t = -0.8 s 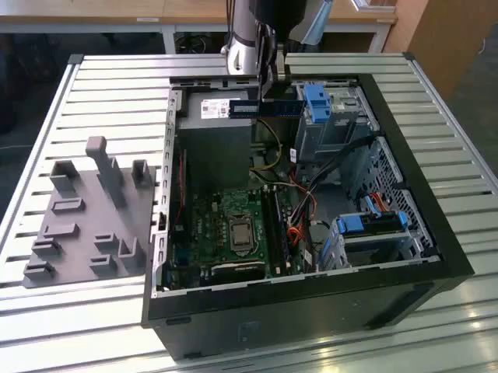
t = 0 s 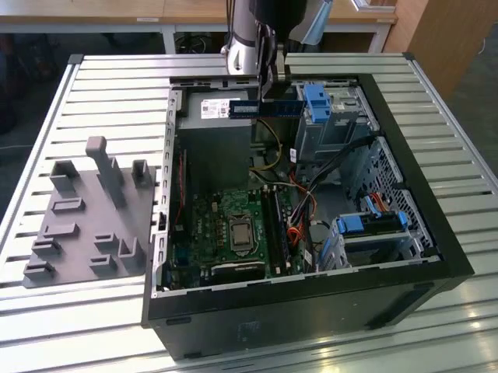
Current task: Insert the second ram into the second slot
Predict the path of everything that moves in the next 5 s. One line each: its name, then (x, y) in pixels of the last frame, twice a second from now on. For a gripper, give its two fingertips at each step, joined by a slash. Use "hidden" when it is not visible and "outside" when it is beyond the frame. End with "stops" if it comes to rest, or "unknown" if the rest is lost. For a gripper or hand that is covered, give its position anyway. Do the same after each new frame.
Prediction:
blue RAM stick: (267, 109) (268, 116) (269, 120) (269, 120) (269, 121) (270, 124) (270, 124) (270, 125) stops
black robot gripper: (267, 104)/(267, 100) (268, 111)/(268, 107) (269, 115)/(269, 111) (269, 115)/(269, 112) (269, 117)/(269, 113) (270, 119)/(270, 115) (270, 119)/(270, 116) (270, 120)/(270, 116) stops

